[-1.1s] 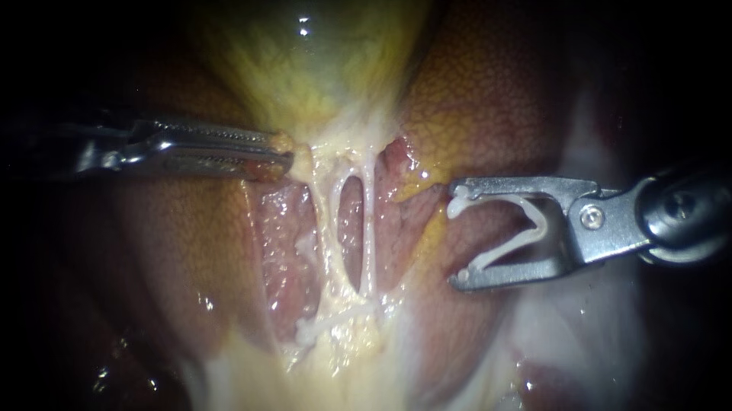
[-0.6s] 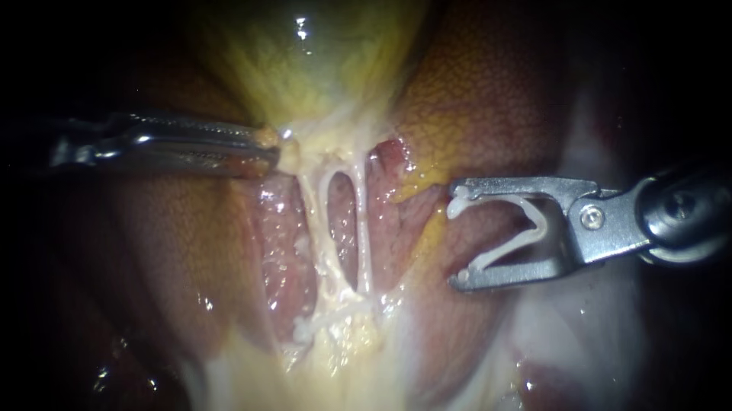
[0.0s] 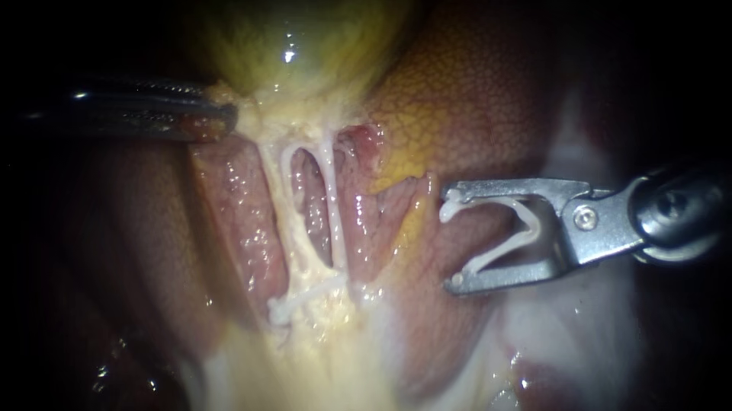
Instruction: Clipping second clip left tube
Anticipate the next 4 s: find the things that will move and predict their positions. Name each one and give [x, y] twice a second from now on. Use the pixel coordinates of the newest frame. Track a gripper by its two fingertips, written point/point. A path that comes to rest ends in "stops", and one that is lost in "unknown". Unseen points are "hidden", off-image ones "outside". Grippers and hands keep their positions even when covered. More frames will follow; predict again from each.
white surgical clip: [492, 240] [433, 249] [380, 253] [363, 251] [351, 261] [335, 274] [308, 297] [296, 304] [293, 300]
left gripper: [237, 111]/[232, 129] [239, 113]/[234, 131] [243, 117]/[238, 134] [245, 118]/[241, 136] [248, 119]/[243, 138] stops
right gripper: [443, 192]/[446, 287] [383, 208]/[388, 299] [333, 216]/[338, 302] [323, 216]/[328, 295] [312, 228]/[319, 308] [296, 243]/[307, 324] [260, 272]/[283, 350] [244, 290]/[264, 348] [241, 303]/[249, 326]

